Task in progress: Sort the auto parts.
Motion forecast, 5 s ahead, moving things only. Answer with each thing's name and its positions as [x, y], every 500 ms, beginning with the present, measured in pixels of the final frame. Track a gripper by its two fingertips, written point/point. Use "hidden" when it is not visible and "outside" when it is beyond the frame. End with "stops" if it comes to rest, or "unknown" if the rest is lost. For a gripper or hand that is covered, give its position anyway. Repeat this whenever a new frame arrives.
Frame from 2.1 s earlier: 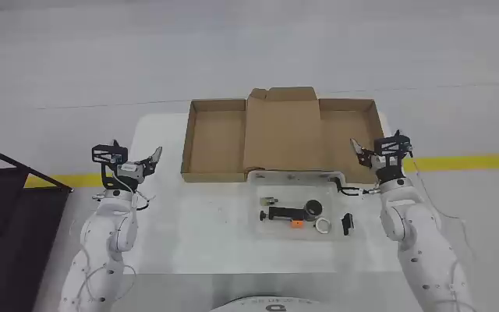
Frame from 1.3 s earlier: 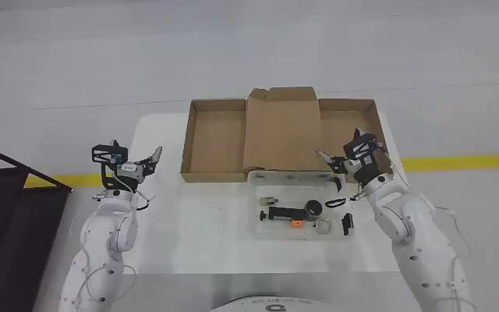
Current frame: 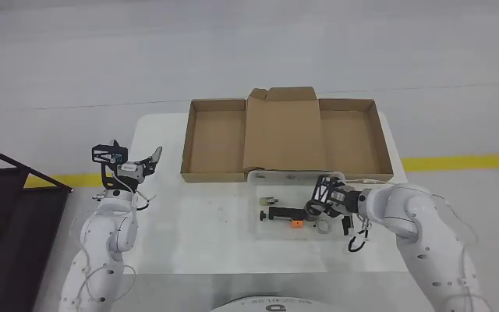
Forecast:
dark metal cylinder: [313, 210] [313, 210] [311, 207] [312, 194] [333, 153] [346, 135] [352, 138] stops
robot's right gripper: [311, 211]/[320, 183] [310, 211]/[315, 192] [310, 203]/[310, 202] [313, 190]/[314, 188] [346, 139]/[346, 138] [351, 130]/[352, 129] [355, 132]/[356, 132] [341, 137]/[375, 123] [320, 172]/[341, 139] [307, 204]/[320, 159] [303, 224]/[308, 177]

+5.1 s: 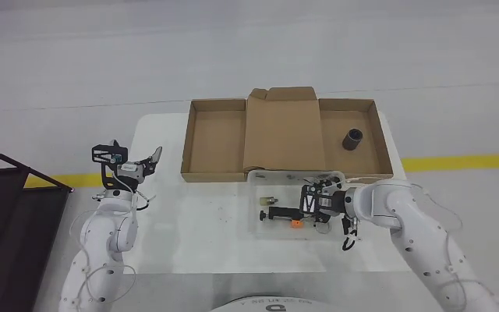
black part with orange block: [285, 215] [284, 214] [281, 210] [279, 208] [288, 204] [296, 202] [298, 201] [298, 200] [299, 198] [300, 197] [317, 185]
robot's right gripper: [302, 225]/[306, 178] [299, 231]/[301, 184] [296, 223]/[296, 195] [293, 220]/[293, 201] [301, 215]/[300, 196] [311, 214]/[312, 194] [310, 224]/[312, 183] [306, 230]/[305, 186] [300, 223]/[299, 196] [300, 217]/[299, 196] [321, 196]/[325, 173]

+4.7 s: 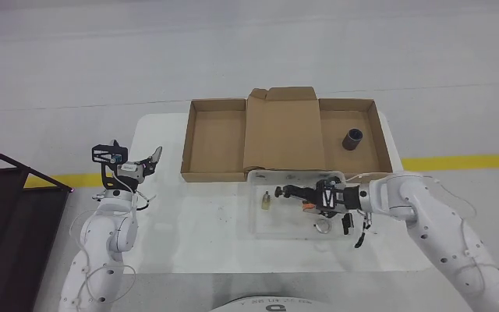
black part with orange block: [301, 196] [328, 177] [351, 157] [361, 133] [372, 133] [373, 133] [363, 139] stops
robot's left gripper: [112, 143]/[163, 148] [112, 143]/[163, 148] [112, 143]/[163, 148] [112, 143]/[163, 148] [112, 143]/[163, 148] [112, 143]/[163, 148] [112, 143]/[163, 148] [112, 143]/[163, 148] [119, 139]/[170, 148] [175, 138]/[222, 162] [258, 161]/[283, 210]
robot's right gripper: [304, 212]/[304, 191] [340, 187]/[345, 163] [349, 183]/[354, 161] [352, 143]/[366, 134] [360, 137]/[377, 132] [361, 138]/[378, 134] [352, 140]/[390, 131] [353, 142]/[385, 125] stops

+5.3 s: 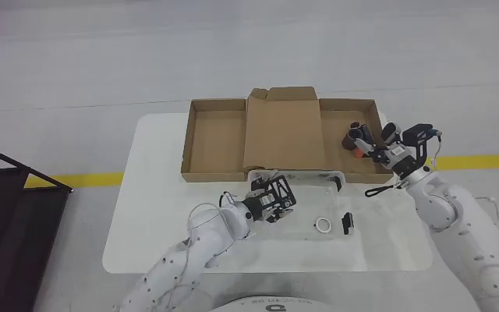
robot's left gripper: [270, 167]/[292, 211] [271, 177]/[286, 215] [267, 180]/[279, 215] [266, 183]/[275, 207] [267, 187]/[274, 205] [271, 180]/[278, 208] [270, 181]/[284, 222] [275, 188]/[283, 207] [280, 195]/[280, 195] [276, 181]/[292, 220] [277, 169]/[300, 209]

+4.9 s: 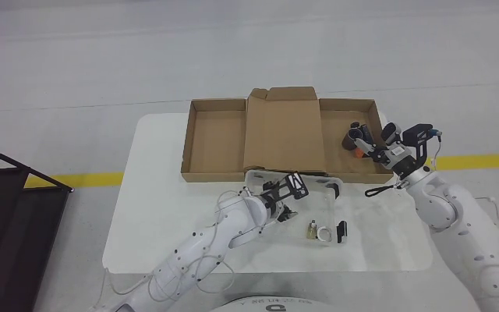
robot's left gripper: [277, 175]/[297, 216] [277, 169]/[301, 209] [283, 174]/[307, 215] [304, 185]/[323, 228] [303, 181]/[321, 222] [306, 181]/[325, 223] [306, 187]/[323, 230] [299, 189]/[315, 232] [299, 187]/[318, 231] [292, 184]/[311, 225] [302, 191]/[320, 234]

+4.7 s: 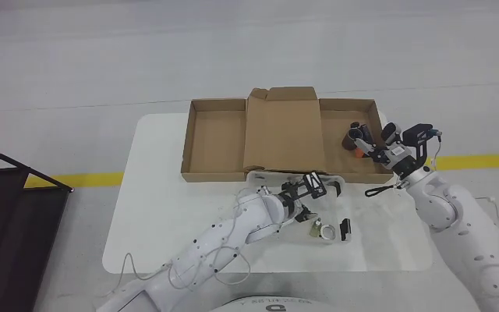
small yellowish fitting: [316, 228] hidden hidden hidden [311, 222] [310, 214] [315, 210] [318, 207] stops
robot's left gripper: [296, 176]/[317, 217] [302, 194]/[320, 234] [306, 196]/[316, 217] [309, 198]/[317, 214] [297, 194]/[315, 235] [304, 203]/[311, 220] [312, 211]/[312, 211] [312, 199]/[319, 214] [305, 178]/[327, 221] [257, 156]/[295, 196] [223, 144]/[266, 171]
robot's right gripper: [353, 142]/[385, 125] [353, 142]/[385, 125] [353, 142]/[385, 125] [353, 142]/[385, 125] [353, 142]/[385, 125] [353, 142]/[385, 125] [353, 142]/[385, 125] [353, 142]/[385, 125] [353, 142]/[385, 125] [353, 142]/[385, 125] [334, 149]/[368, 125]

